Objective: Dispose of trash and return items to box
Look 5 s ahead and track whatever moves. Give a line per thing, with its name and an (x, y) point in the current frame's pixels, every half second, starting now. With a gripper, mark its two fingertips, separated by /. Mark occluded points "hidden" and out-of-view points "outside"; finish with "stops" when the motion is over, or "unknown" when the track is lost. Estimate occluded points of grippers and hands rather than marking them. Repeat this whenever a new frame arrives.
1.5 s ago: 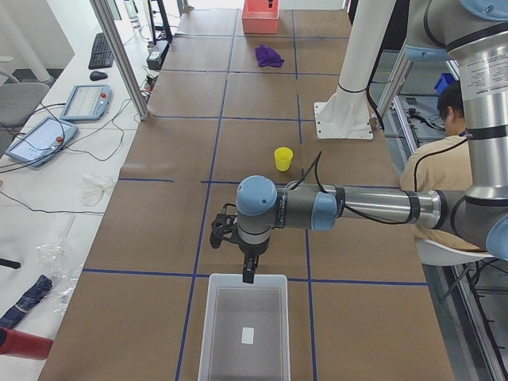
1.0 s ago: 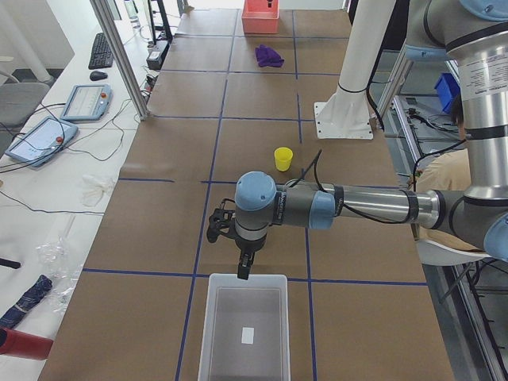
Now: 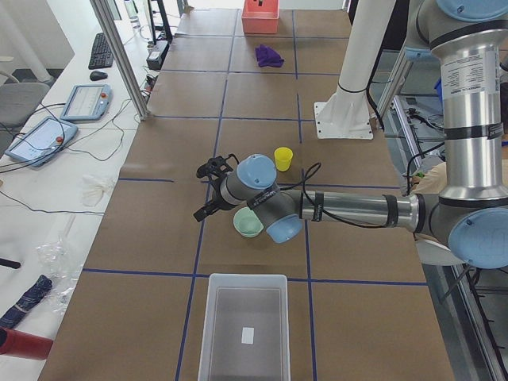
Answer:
yellow cup: (283, 159) hidden hidden hidden (282, 158) (280, 156) (277, 155) (270, 172) (257, 211) (244, 251) (246, 284)
left gripper: (196, 220)/(195, 215) (216, 200)/(214, 196) (235, 180)/(233, 176) (258, 173)/(254, 170) (273, 173)/(269, 171) (276, 169)/(271, 166) (279, 164)/(274, 161) (271, 179)/(267, 175) (250, 217)/(247, 213) (229, 256)/(227, 251) (231, 292)/(229, 288)
right gripper: (260, 6)/(261, 6) (255, 6)/(257, 5) (251, 5)/(253, 4) stops

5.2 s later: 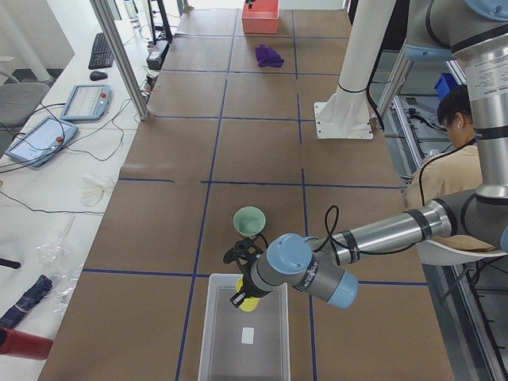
yellow cup: (248, 295) (254, 297) (260, 298) (266, 299) stops
purple cloth: (269, 56) (269, 56) (269, 56) (269, 56) (269, 56) (269, 56) (268, 56) (267, 55) (265, 53) (264, 42) (263, 28)
left gripper: (235, 306)/(233, 302) (241, 306)/(238, 301) (247, 305)/(244, 301) (253, 305)/(250, 300) (236, 284)/(233, 279) (218, 262)/(216, 257) (208, 250)/(206, 245) (205, 247)/(202, 241) (201, 243)/(198, 237) (199, 238)/(197, 233) (198, 233)/(196, 228)
right gripper: (249, 9)/(251, 8) (249, 10)/(251, 9) (249, 11)/(251, 10) (249, 12)/(251, 11) (254, 24)/(256, 23) (259, 36)/(260, 35) (261, 43)/(263, 41) (261, 44)/(262, 43) (260, 46)/(262, 44) outside outside

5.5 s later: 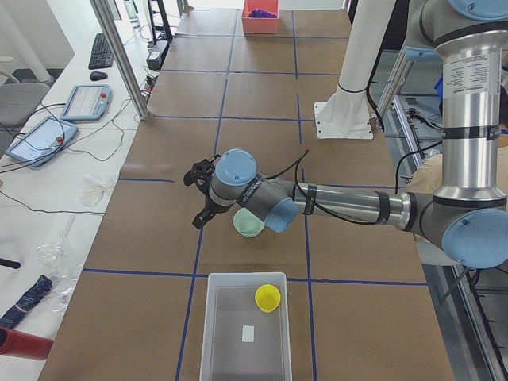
light green bowl: (249, 221) (249, 221) (249, 221) (249, 221) (250, 218) (251, 215) (253, 211) (250, 224) (240, 257) (236, 278) (233, 296)
left gripper: (198, 229)/(194, 223) (214, 233)/(210, 229) (230, 238)/(225, 234) (246, 243)/(240, 240) (248, 240)/(243, 237) (249, 236)/(246, 234) (246, 236)/(243, 233) (239, 254)/(236, 250) (230, 291)/(227, 287) (230, 313)/(227, 309) (230, 331)/(227, 326)

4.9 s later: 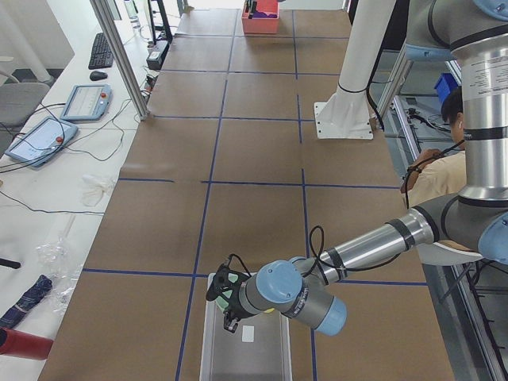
left gripper: (230, 332)/(227, 328) (229, 324)/(225, 319) (228, 314)/(225, 308) (230, 299)/(229, 294) (232, 285)/(233, 280) stops
right gripper: (249, 18)/(251, 17) (249, 18)/(251, 17) (250, 18)/(252, 17) (252, 18)/(254, 17) (255, 18)/(256, 17) (257, 10)/(259, 9) outside outside outside outside outside

